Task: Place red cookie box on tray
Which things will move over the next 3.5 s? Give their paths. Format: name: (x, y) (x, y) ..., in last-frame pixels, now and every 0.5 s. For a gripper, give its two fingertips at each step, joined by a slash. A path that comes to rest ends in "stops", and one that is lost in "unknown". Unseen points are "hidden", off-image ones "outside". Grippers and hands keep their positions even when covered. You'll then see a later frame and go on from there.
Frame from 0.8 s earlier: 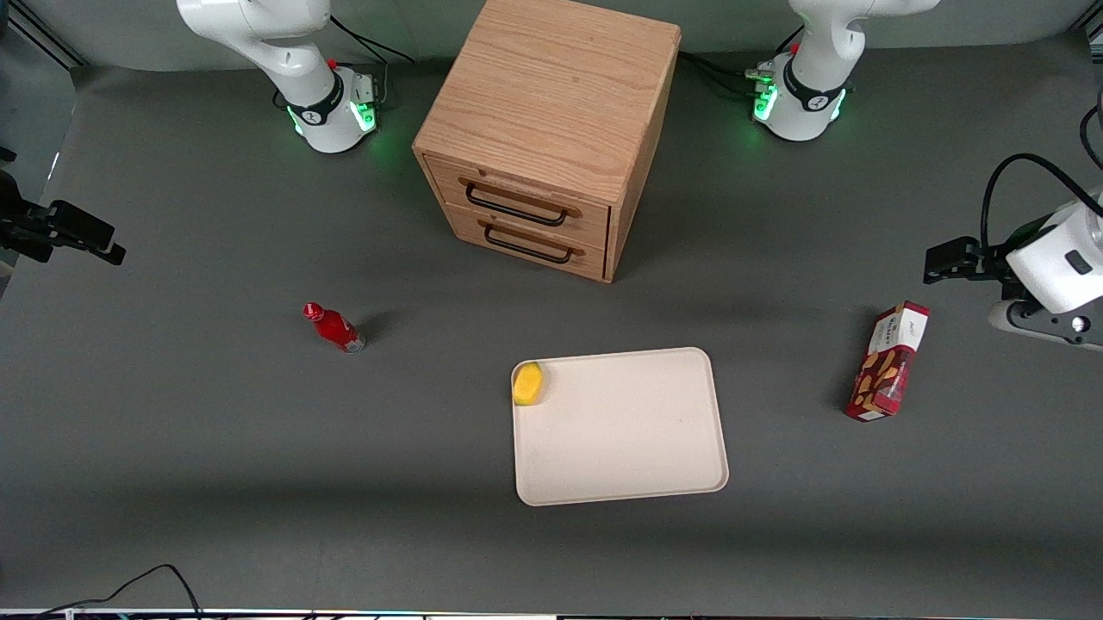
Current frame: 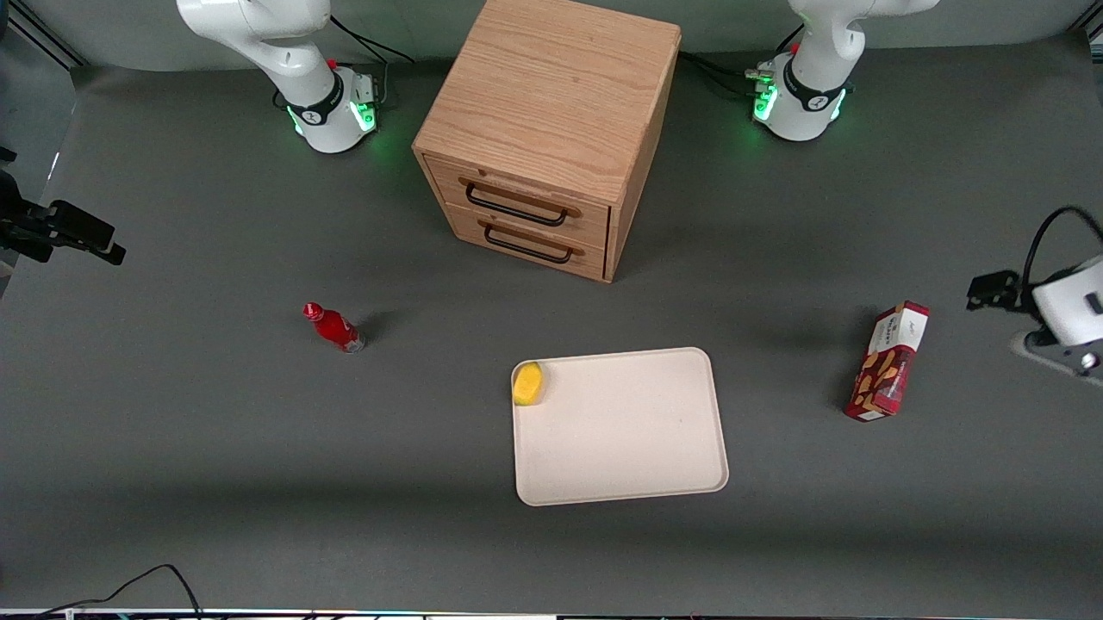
red cookie box: (888, 362) (895, 351) (903, 340) (910, 329) (817, 372) (725, 416) (712, 422) (712, 422)
right gripper: (972, 281)/(969, 307) (950, 288)/(947, 313) (928, 296)/(925, 320) (907, 303)/(903, 327) (809, 359)/(816, 371) (712, 416)/(729, 414) (786, 357)/(796, 366) (888, 280)/(889, 302)

